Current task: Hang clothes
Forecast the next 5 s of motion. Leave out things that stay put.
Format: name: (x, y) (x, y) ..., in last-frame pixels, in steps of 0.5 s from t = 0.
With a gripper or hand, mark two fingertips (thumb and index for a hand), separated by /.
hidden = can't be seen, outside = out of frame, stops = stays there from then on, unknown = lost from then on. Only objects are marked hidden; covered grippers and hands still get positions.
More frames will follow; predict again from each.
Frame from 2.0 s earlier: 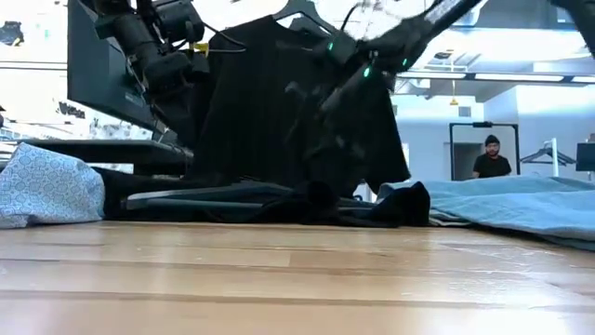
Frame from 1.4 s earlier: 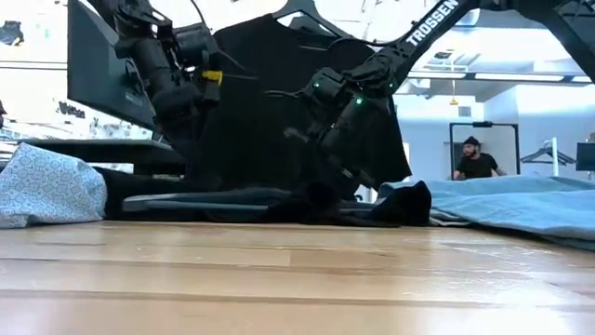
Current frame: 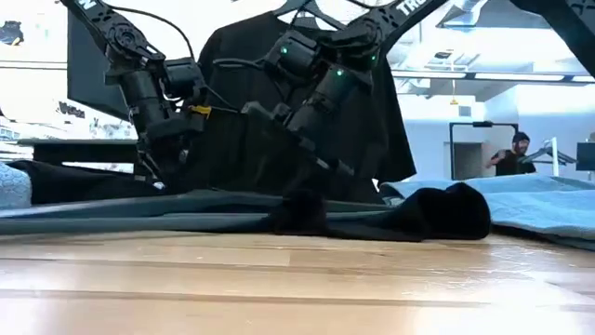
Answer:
black t-shirt: (297, 114) (301, 114) (301, 114) (301, 114) (298, 114) (296, 114) (296, 114) (290, 114) (284, 115) (287, 115) (293, 115)
black garment: (258, 199) (260, 200) (256, 195) (256, 195) (256, 194) (256, 192) (256, 191) (258, 183) (260, 174) (265, 171) (271, 169)
light blue patterned shirt: (15, 186) (13, 186) (13, 186) (19, 187) (38, 187) (58, 186) (51, 189) (36, 191) (18, 193) (29, 194) (47, 194)
dark grey hanger: (191, 207) (242, 212) (260, 217) (260, 215) (244, 213) (228, 210) (236, 211) (246, 215) (258, 220) stops
dark grey hanger: (197, 220) (242, 226) (260, 234) (260, 229) (244, 224) (228, 220) (236, 222) (246, 229) (258, 238) stops
left gripper: (178, 195)/(184, 194) (175, 195)/(180, 194) (193, 151)/(210, 140) (219, 86)/(225, 80) (226, 127)/(243, 120) (232, 167)/(260, 160) (226, 195)/(254, 191) (212, 203)/(233, 201) (197, 206)/(208, 206) (209, 189)/(218, 188) (229, 167)/(236, 165)
right gripper: (251, 179)/(277, 194) (251, 190)/(288, 199) (273, 117)/(297, 143) (301, 147)/(322, 160) (308, 141)/(324, 154) (314, 134)/(325, 147) (327, 167)/(338, 178) (343, 163)/(351, 171) (359, 150)/(365, 154) (353, 145)/(359, 149) (341, 142)/(347, 146)

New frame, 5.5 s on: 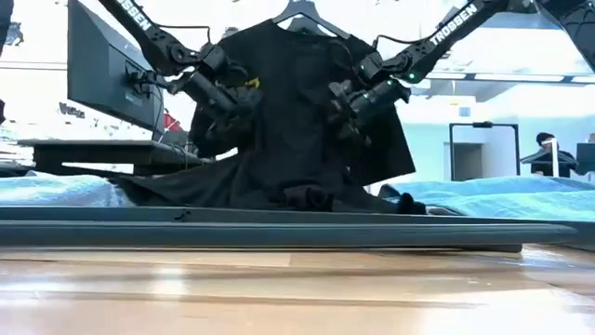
black t-shirt: (299, 115) (299, 115) (301, 115) (307, 117) (307, 117) (307, 117) (325, 117) (325, 117) (311, 117) (297, 117) (303, 117)
black garment: (277, 167) (286, 154) (296, 144) (297, 191) (297, 199) (297, 199) (324, 203) hidden hidden hidden hidden
light blue patterned shirt: (65, 194) (113, 194) (136, 195) (136, 195) (136, 195) (136, 195) (146, 195) stops
left gripper: (249, 145)/(255, 141) (260, 95)/(264, 91) (260, 80)/(264, 74) (234, 128)/(253, 116) (221, 141)/(242, 132) (214, 147)/(232, 140) (223, 137)/(234, 130) (220, 139)/(230, 133) (210, 150)/(222, 143) (199, 160)/(214, 153) (200, 133)/(211, 125)
right gripper: (329, 140)/(335, 143) (324, 86)/(328, 91) (333, 74)/(340, 89) (366, 130)/(377, 143) (314, 132)/(325, 147) (325, 156)/(337, 171) (348, 124)/(356, 138) (342, 121)/(350, 134) (316, 137)/(326, 149) (290, 153)/(301, 164) (260, 185)/(281, 189)
human hand: outside outside outside outside outside (537, 73)/(554, 78) (528, 27)/(541, 25) outside outside outside outside

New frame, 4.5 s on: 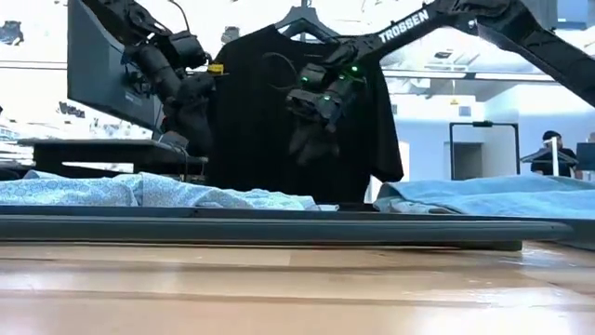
light blue patterned shirt: (151, 195) (151, 195) (159, 195) (175, 198) (181, 199) stops
dark grey hanger: (260, 221) (260, 221) (267, 224) (270, 244) (270, 253) (270, 253) (270, 253) (272, 253) (274, 253) (274, 253) (289, 250)
dark grey hanger: (260, 234) (260, 234) (267, 240) (273, 262) (274, 272) stops
left gripper: (199, 160)/(214, 153) (200, 133)/(211, 125) (188, 123)/(198, 112) (178, 125)/(187, 113) (132, 111)/(146, 99) (61, 86)/(83, 76) (19, 71)/(45, 61) outside outside outside (9, 108)/(32, 97)
right gripper: (290, 153)/(301, 164) (260, 185)/(281, 189) (278, 200)/(304, 205) (296, 155)/(317, 168) (318, 114)/(349, 150) (349, 85)/(402, 152) (360, 83)/(427, 163) (341, 125)/(410, 188) (322, 166)/(393, 213) (314, 187)/(387, 223) (316, 188)/(391, 222)

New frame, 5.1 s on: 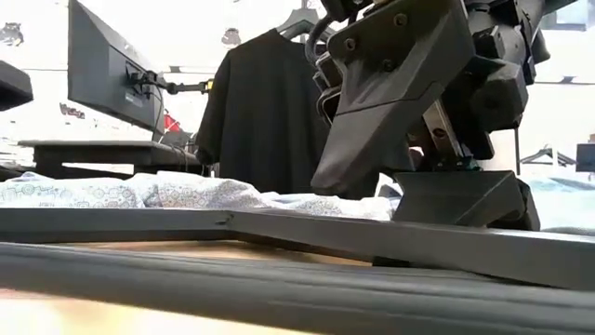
light blue patterned shirt: (181, 199) (178, 197) (169, 195) (170, 197) (181, 201) stops
dark grey hanger: (293, 249) (307, 209) (321, 112) (364, 62) (404, 80) (389, 92) (384, 97) (377, 100) (375, 100) (374, 95) (360, 82)
left gripper: (9, 108)/(32, 97) (19, 128)/(91, 100) outside outside outside (201, 61)/(224, 57) (224, 77)/(246, 70) (240, 93)/(259, 83) (240, 93)/(257, 83) (239, 85)/(254, 75) (250, 91)/(258, 84)
right gripper: (316, 188)/(392, 221) (309, 149)/(346, 219) (377, 77)/(403, 89) (438, 47)/(454, 32) (449, 77)/(460, 72) (418, 93)/(429, 88) (414, 99)/(424, 93) (408, 103)/(417, 98) (407, 103)/(416, 98) (407, 98)/(416, 93) (390, 90)/(399, 86)

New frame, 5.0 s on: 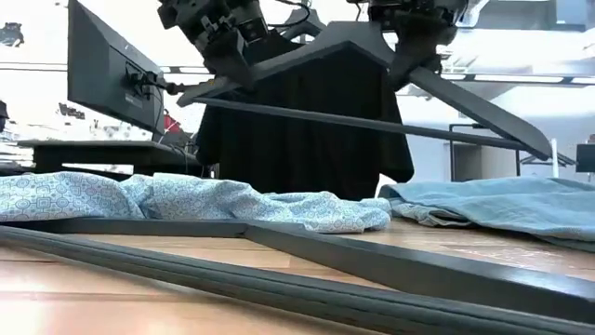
dark grey hanger: (361, 82) (345, 67) (323, 38) (318, 18) (313, 8) (299, 1) (297, 0) (307, 9) (332, 43) (336, 77) (335, 92)
left gripper: (249, 91)/(258, 84) (249, 74)/(257, 68) (244, 41)/(251, 36) (245, 25)/(255, 21) (241, 18)/(251, 12) (221, 25)/(234, 6) (217, 28)/(232, 8) (221, 46)/(236, 27) (222, 114)/(238, 101) (198, 173)/(216, 167) (191, 187)/(204, 185)
right gripper: (390, 89)/(400, 86) (393, 67)/(412, 64) (402, 29)/(435, 26) (405, 33)/(424, 27) (449, 12)/(468, 9) (445, 4)/(467, 21) (438, 2)/(459, 15) (428, 4)/(442, 17) (408, 19)/(411, 26) (402, 41)/(406, 49) (397, 53)/(401, 61)

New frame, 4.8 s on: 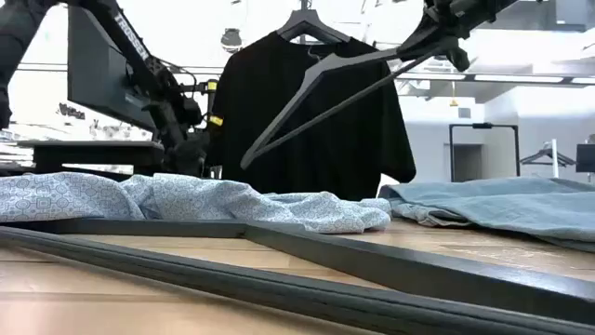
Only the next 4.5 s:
light blue patterned shirt: (181, 201) (181, 201) (188, 191) (196, 170) (193, 161) (191, 159) (190, 157) (185, 156) (183, 156) (180, 154)
dark grey hanger: (335, 90) (335, 95) (321, 67) (279, 67) (252, 82) (250, 83) (244, 86) (234, 94) (231, 94) (226, 92)
left gripper: (190, 186)/(206, 184) (193, 188)/(199, 186) (203, 145)/(208, 141) (220, 73)/(225, 70) (232, 54)/(237, 50) (236, 57)/(241, 53) (239, 57)/(244, 53) (231, 66)/(236, 62) (217, 66)/(221, 63) (200, 60)/(204, 57)
right gripper: (398, 52)/(402, 60) (396, 56)/(400, 63) (391, 41)/(394, 49) (342, 54)/(346, 61) (304, 78)/(308, 85) (293, 82)/(297, 89) (284, 89)/(287, 96) (273, 104)/(277, 110) (270, 104)/(274, 111) (267, 103)/(271, 109)

